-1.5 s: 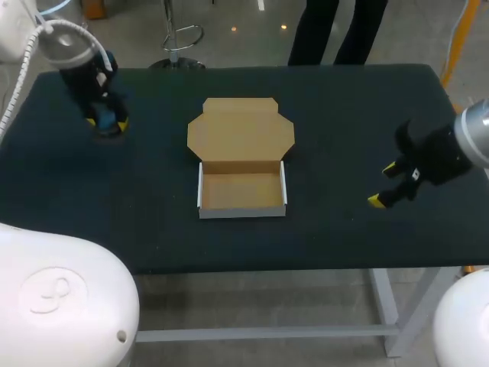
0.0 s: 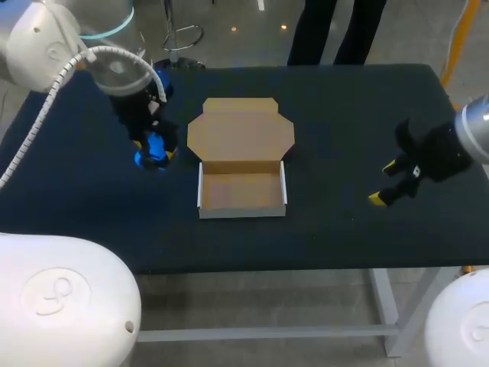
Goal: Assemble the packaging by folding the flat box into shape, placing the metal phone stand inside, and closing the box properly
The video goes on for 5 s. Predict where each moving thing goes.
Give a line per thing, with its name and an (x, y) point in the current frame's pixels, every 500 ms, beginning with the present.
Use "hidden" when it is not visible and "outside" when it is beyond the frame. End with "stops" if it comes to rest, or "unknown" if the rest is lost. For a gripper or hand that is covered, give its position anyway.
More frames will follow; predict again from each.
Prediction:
dark metal phone stand: (154, 153) (181, 161) (208, 170) (231, 173) (241, 178) (242, 184) (240, 190) stops
robot's left gripper: (157, 147) (183, 157) (210, 163) (234, 164) (245, 172) (244, 179) (241, 183) (242, 183) (244, 180) (244, 181) (243, 187)

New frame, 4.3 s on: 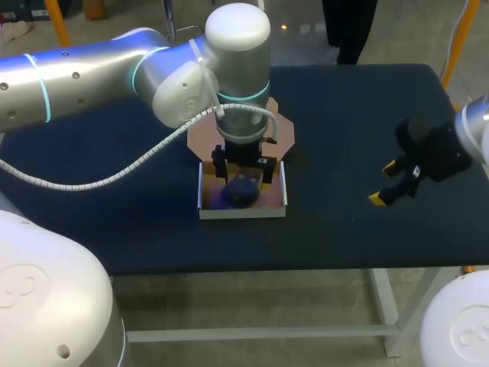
dark metal phone stand: (241, 191) (241, 191) (241, 192) (241, 197) (241, 203) stops
white and brown cardboard box: (241, 158) (241, 158) (241, 158) (241, 163) (241, 169) (241, 171) stops
robot's left gripper: (244, 181) (242, 185) (241, 193) (243, 207) (243, 218) (242, 225) (244, 207) (228, 188) (212, 178) (196, 165) (193, 160)
robot's right gripper: (384, 183) (384, 183) (385, 183) (385, 183) (385, 183) (385, 183) (385, 183) (385, 183) (376, 169) (367, 145) (363, 131)

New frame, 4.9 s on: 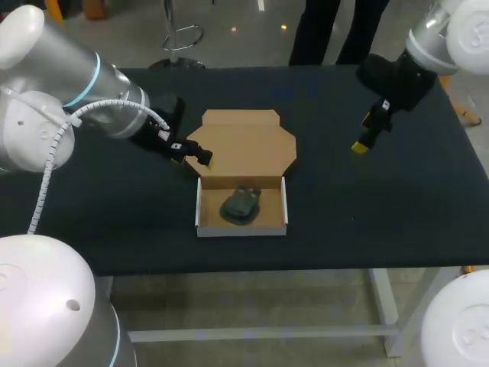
robot's left gripper: (193, 160) (192, 157) (175, 149) (173, 144) (179, 142) (191, 145) (201, 147) (205, 144) stops
robot's right gripper: (364, 134) (353, 122) (342, 116) (332, 111) (329, 108) (328, 109) (324, 108) (321, 107) stops

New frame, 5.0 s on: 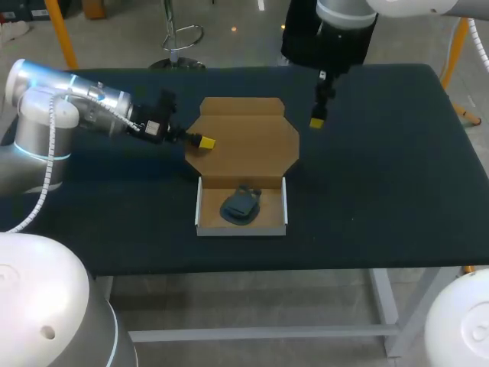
white and brown cardboard box: (241, 167) (241, 167) (242, 169) (242, 171) (242, 173) (243, 176) (244, 180) stops
robot's left gripper: (208, 142) (207, 142) (207, 142) (206, 144) (205, 149) (205, 154) stops
robot's right gripper: (320, 110) (319, 109) (317, 101) (307, 99) (303, 101) (300, 100) (294, 95) (278, 93) (261, 95) (245, 103) (246, 111)

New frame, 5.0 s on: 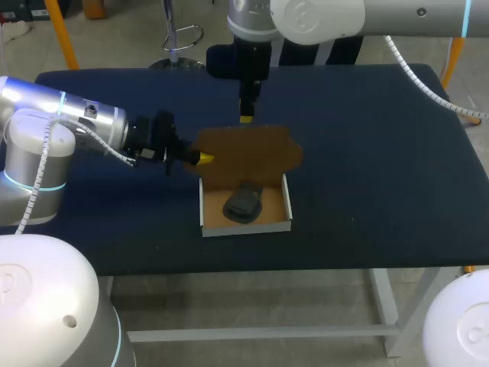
robot's right gripper: (246, 111) (246, 120) (245, 127) (244, 133) (244, 137) (243, 139) (242, 139) (244, 125) (254, 102) (255, 103) (258, 105)

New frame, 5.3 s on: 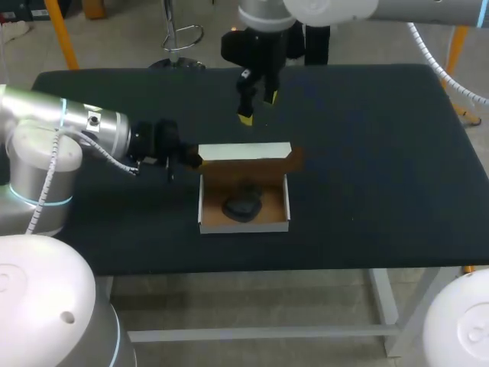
white and brown cardboard box: (244, 188) (244, 192) (244, 196) (244, 200) (243, 202) (242, 204) stops
robot's left gripper: (208, 157) (207, 163) (206, 168) (206, 171) (205, 174) (205, 176) (205, 178) (204, 181) (205, 184) stops
robot's right gripper: (260, 108) (266, 113) (276, 121) (282, 126) (287, 136) (295, 147) (294, 152) (295, 165) (292, 176) (290, 183) (289, 187)

